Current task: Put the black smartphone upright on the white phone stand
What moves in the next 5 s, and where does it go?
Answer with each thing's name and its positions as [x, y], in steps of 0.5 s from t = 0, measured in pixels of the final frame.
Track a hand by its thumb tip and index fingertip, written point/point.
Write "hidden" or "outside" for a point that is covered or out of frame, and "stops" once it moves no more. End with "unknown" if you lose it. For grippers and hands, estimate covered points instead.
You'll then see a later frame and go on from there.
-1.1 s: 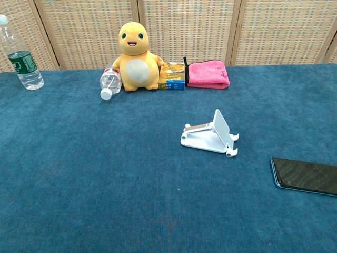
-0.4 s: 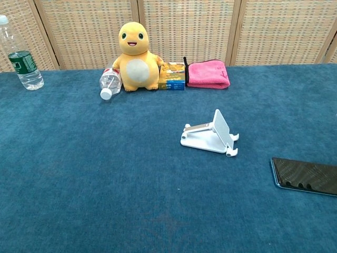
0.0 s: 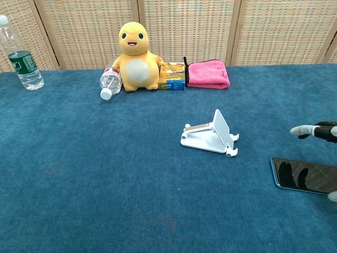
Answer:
black smartphone: [314, 177] [314, 177] [314, 177] [306, 165] [266, 127] [225, 105] [212, 103] [210, 109] [212, 110] [217, 113] [215, 115]
five-fingered robot hand: [329, 197]/[291, 131] [307, 201]/[277, 145] [302, 201]/[277, 154] [290, 180]/[273, 139] [251, 134]/[245, 97] [211, 105]/[213, 74] [198, 104]/[201, 72] [195, 110]/[199, 79] [199, 109]/[202, 80] [204, 111]/[209, 82] [206, 115]/[212, 67]

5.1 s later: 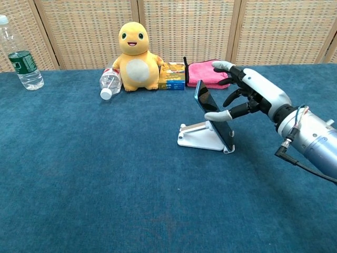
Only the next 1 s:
five-fingered robot hand: [206, 116]/[213, 64] [236, 113]/[229, 52] outside

